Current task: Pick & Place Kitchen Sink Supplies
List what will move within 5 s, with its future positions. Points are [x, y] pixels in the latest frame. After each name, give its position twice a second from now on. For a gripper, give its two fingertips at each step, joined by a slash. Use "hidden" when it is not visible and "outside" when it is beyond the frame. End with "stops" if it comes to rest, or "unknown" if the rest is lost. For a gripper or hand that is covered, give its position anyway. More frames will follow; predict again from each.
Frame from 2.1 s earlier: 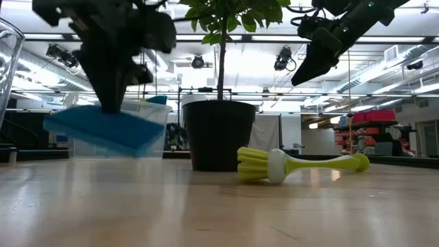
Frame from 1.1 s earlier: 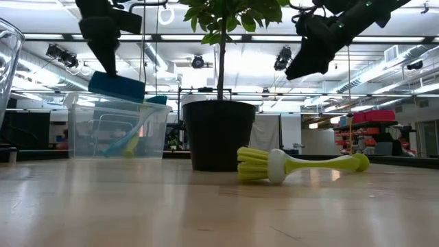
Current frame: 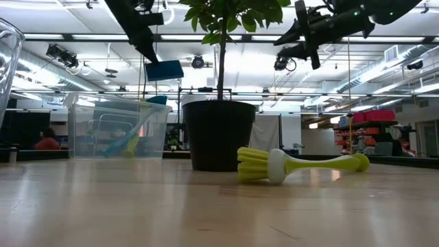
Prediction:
blue sponge: [165, 71] [191, 72] [205, 67] [216, 64] [227, 62] [235, 62] [235, 62] [236, 61] [254, 64] [289, 64] [305, 49]
robot's left gripper: [158, 64]/[158, 64] [183, 67]/[183, 67] [199, 61]/[199, 61] [211, 61]/[211, 61] [219, 55]/[219, 55] [226, 58]/[226, 58] [226, 58]/[226, 58] [224, 59]/[225, 59] [203, 50]/[205, 49] [193, 55]/[195, 53] [193, 55]/[196, 52]
robot's right gripper: [273, 44]/[277, 54] [273, 43]/[278, 57] [266, 43]/[270, 58] [246, 45]/[249, 59] [241, 49]/[243, 62] [240, 49]/[242, 63] [240, 54]/[241, 58] [241, 56]/[241, 57] [257, 54]/[257, 54] [294, 55]/[294, 56] [316, 41]/[316, 41]

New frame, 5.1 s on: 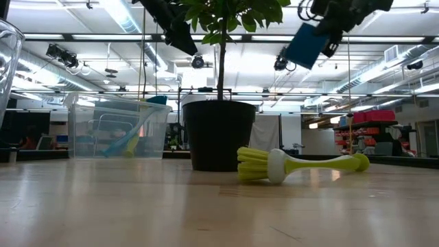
blue sponge: [307, 46] [370, 12] hidden hidden hidden hidden hidden hidden hidden hidden hidden
robot's right gripper: [314, 36]/[314, 36] [367, 6]/[366, 7] outside outside outside outside outside outside [400, 35]/[377, 49] [380, 85]/[359, 91] [365, 139]/[344, 138]

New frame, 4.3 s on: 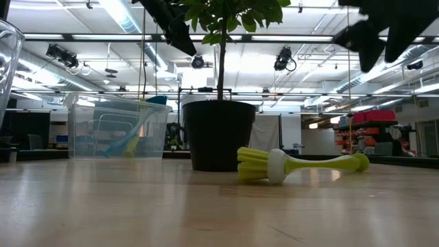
green and white dish brush: [300, 165] [300, 165] [300, 165] [300, 165] [292, 163] [283, 161] [279, 152] [282, 138] [304, 121] [304, 106] [293, 54]
plant in black pot: [224, 84] [224, 84] [224, 84] [224, 84] [224, 84] [224, 84] [223, 83] [221, 82] [216, 81] [211, 80] [211, 80]
robot's right gripper: [390, 60]/[368, 70] [366, 119]/[345, 121] [371, 152]/[346, 148] [365, 158]/[342, 152] [356, 165]/[333, 159] [352, 171]/[336, 167] [327, 155]/[321, 154] [338, 135]/[332, 135] [360, 120]/[354, 120] [356, 111]/[351, 111] [336, 63]/[331, 65]

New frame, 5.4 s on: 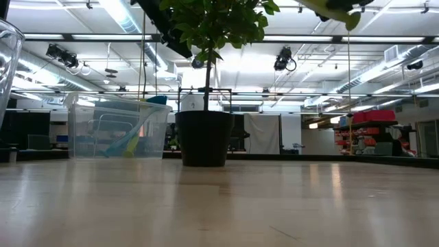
robot's left gripper: [188, 57]/[191, 56] [188, 57]/[191, 56] [182, 38]/[185, 37] outside outside outside outside outside outside outside outside
robot's right gripper: [328, 10]/[323, 14] outside outside outside outside outside outside outside outside outside outside

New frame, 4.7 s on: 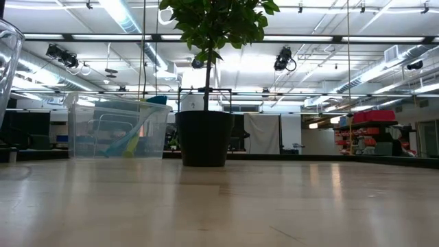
green and white dish brush: hidden hidden hidden [161, 8] [153, 28] [141, 26] [128, 20] [115, 14] [126, 47] [137, 110] [139, 124]
robot's left gripper: outside outside outside [174, 2]/[175, 1] [163, 30]/[164, 29] [154, 46]/[155, 45] [139, 46]/[141, 45] [126, 23]/[128, 22] [136, 52]/[138, 51] [138, 79]/[140, 79] [142, 73]/[143, 73]

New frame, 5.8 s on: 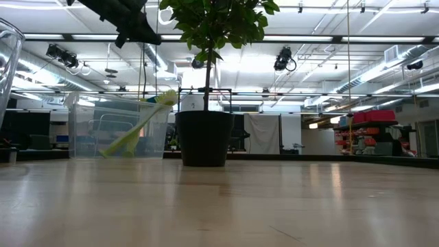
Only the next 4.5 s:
robot's left gripper: [161, 44]/[161, 44] [160, 34]/[160, 34] [160, 28]/[160, 27] [139, 30]/[139, 30] [137, 36]/[137, 35] [137, 35]/[137, 35] [131, 47]/[130, 47] [124, 42]/[124, 42] [125, 36]/[125, 36] [122, 60]/[122, 60]
robot's right gripper: outside outside [288, 5]/[288, 6] [282, 27]/[282, 27] [290, 59]/[290, 59] stops

